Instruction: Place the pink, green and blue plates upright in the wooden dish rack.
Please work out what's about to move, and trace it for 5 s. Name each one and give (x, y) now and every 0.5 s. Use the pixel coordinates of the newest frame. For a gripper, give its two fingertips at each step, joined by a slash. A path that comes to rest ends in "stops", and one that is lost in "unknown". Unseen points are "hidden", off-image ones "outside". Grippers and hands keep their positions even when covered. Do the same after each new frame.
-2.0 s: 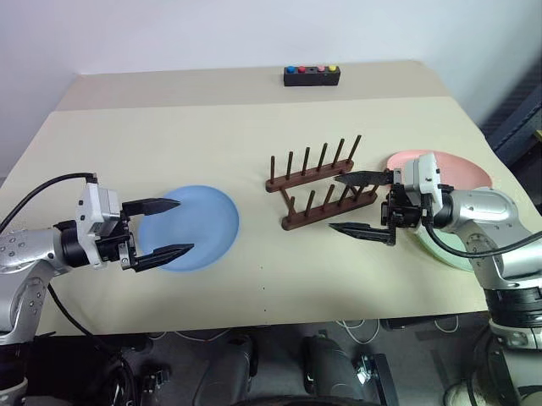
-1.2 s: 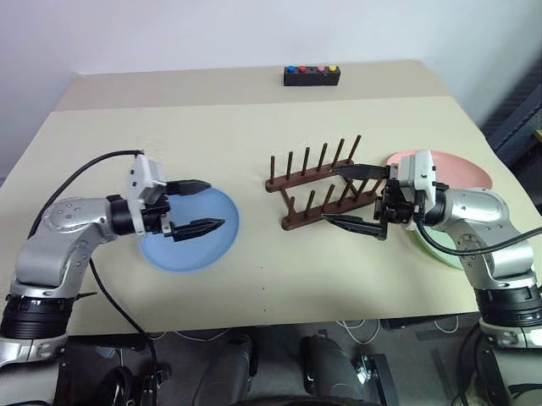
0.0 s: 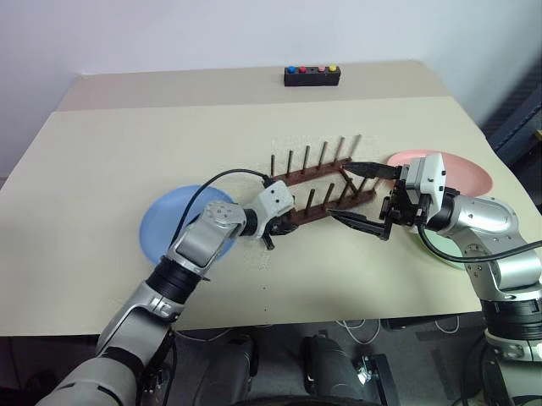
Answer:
wooden dish rack: (320, 184) (314, 155) (323, 187) (323, 191) (323, 194) (323, 191) (323, 180) (311, 160) (302, 151) stops
left gripper: (290, 213)/(299, 226) (279, 196)/(285, 201) (277, 217)/(283, 224) (277, 202)/(282, 208) (277, 180)/(280, 186) (285, 202)/(287, 207) (286, 197)/(289, 201) (275, 180)/(279, 184) (268, 173)/(272, 176) (273, 171)/(277, 174) (265, 179)/(279, 211)
right gripper: (340, 166)/(327, 211) (357, 157)/(340, 202) (362, 157)/(348, 204) (357, 171)/(348, 203) (351, 187)/(348, 200) (344, 216)/(343, 221) (348, 208)/(344, 214) (340, 184)/(336, 189) (334, 177)/(329, 182) (332, 173)/(327, 179) (327, 161)/(312, 195)

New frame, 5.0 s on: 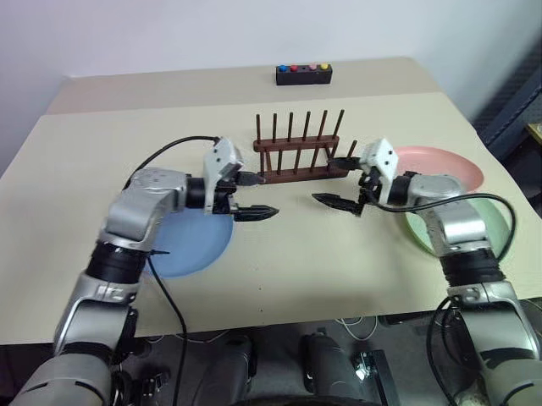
pink plate: (431, 172) (431, 172) (431, 105) (431, 39) (373, 79) (362, 106) (351, 117) stops
green plate: (457, 224) (457, 224) (457, 224) (457, 224) (457, 224) (457, 224) (457, 224) (457, 224) (458, 223) (455, 196) (423, 81)
left gripper: (265, 179)/(279, 211) (242, 172)/(249, 206) (243, 164)/(252, 198) (243, 156)/(254, 190) (231, 156)/(246, 188) (231, 157)/(246, 189) (231, 157)/(246, 190) (236, 163)/(247, 202) (248, 177)/(251, 225) (251, 179)/(253, 225) (240, 171)/(249, 215)
right gripper: (327, 161)/(312, 195) (406, 152)/(386, 184) (422, 82)/(409, 99) (438, 13)/(431, 14) (401, 42)/(395, 42) (380, 73)/(374, 73) (368, 74)/(362, 75) (429, 87)/(420, 96) (427, 224)/(407, 243) (435, 208)/(429, 211) (443, 78)/(437, 79)

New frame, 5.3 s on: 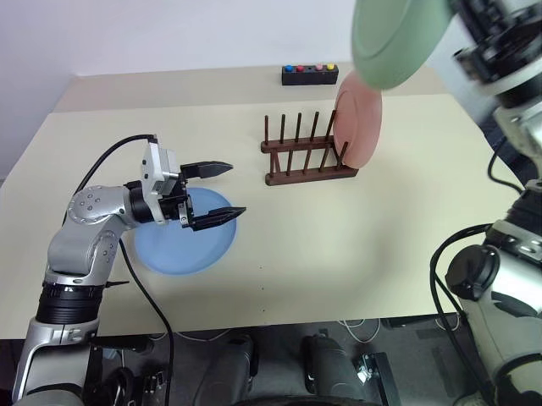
green plate: (403, 12) (339, 64) (323, 92) (318, 105) (314, 118) stops
blue plate: (181, 233) (181, 233) (181, 233) (181, 233) (181, 233) (181, 233) (181, 233) (179, 233) (167, 197) (148, 137) (168, 74)
left gripper: (234, 167)/(246, 208) (226, 161)/(242, 203) (225, 163)/(241, 205) (226, 165)/(242, 207) (226, 167)/(242, 208) (198, 165)/(217, 196) (146, 187)/(157, 199) (140, 210)/(124, 217) (141, 193)/(119, 204) (123, 158)/(113, 168) (140, 114)/(141, 123)
right gripper: (447, 0)/(441, 0) (364, 42)/(358, 43) (336, 78)/(330, 79) (318, 101)/(313, 102) (312, 99)/(307, 100) (332, 78)/(316, 97) (325, 96)/(311, 140) (308, 118)/(298, 170) (300, 122)/(289, 174) (294, 126)/(281, 179) (263, 108)/(253, 167)

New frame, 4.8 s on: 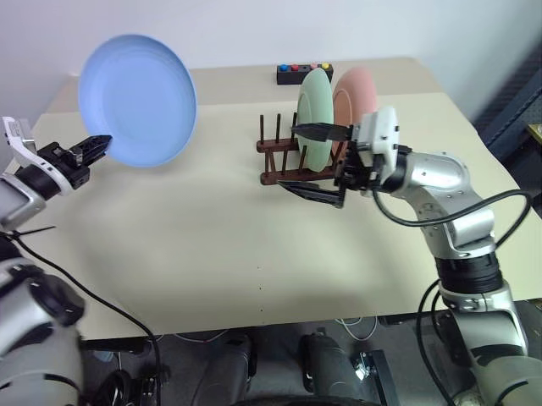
blue plate: (137, 101) (203, 62) (234, 62) (258, 39) (294, 1) (274, 38) (273, 86) (276, 101) (274, 121) stops
left gripper: (112, 136)/(108, 147) (170, 106)/(172, 115) (195, 107)/(196, 115) (187, 117)/(196, 125) (164, 152)/(190, 161) (146, 150)/(174, 176) (136, 155)/(164, 187) (136, 149)/(164, 183) (136, 143)/(165, 179) (142, 144)/(170, 180) (147, 145)/(175, 180)
right gripper: (290, 129)/(277, 182) (248, 100)/(245, 156) (246, 115)/(251, 145) (252, 100)/(255, 107) (264, 25)/(261, 31) (273, 24)/(267, 24) (280, 59)/(275, 60) (280, 76)/(275, 77) (281, 92)/(273, 94) (295, 75)/(276, 82) (309, 58)/(279, 69)

